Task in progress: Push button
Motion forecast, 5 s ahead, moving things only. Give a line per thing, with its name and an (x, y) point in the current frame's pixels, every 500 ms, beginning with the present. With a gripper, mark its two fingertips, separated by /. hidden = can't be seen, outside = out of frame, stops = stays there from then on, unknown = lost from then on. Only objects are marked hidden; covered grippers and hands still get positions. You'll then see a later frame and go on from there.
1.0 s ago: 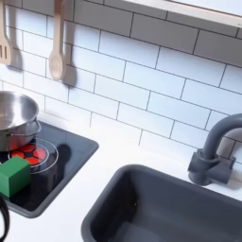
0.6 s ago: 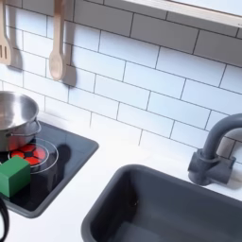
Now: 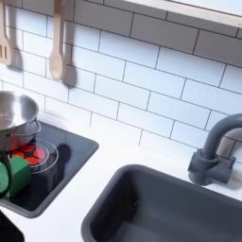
black robot gripper: outside outside (0, 181)/(20, 194) (0, 139)/(18, 151) (0, 100)/(3, 110) (0, 75)/(4, 84) (0, 51)/(3, 60) (0, 34)/(0, 42) outside outside outside

